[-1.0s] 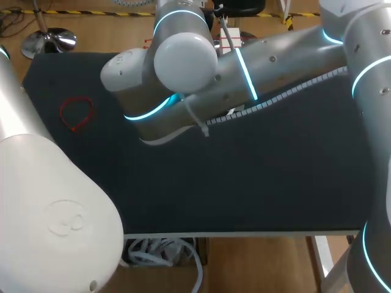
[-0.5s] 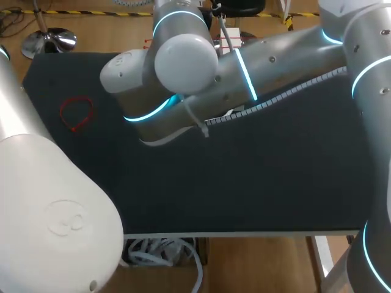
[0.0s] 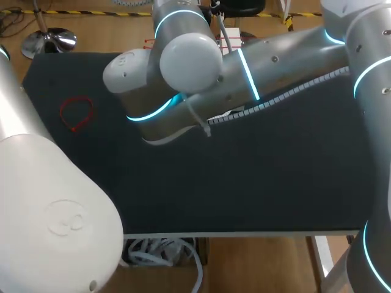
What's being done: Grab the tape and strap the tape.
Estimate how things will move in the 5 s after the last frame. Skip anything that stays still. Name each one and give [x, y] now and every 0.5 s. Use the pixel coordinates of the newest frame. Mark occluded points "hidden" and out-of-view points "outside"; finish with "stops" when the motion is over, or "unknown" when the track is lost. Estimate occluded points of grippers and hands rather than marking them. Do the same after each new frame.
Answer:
red zip tie: hidden hidden hidden hidden hidden hidden hidden hidden hidden [185, 25] [157, 37]

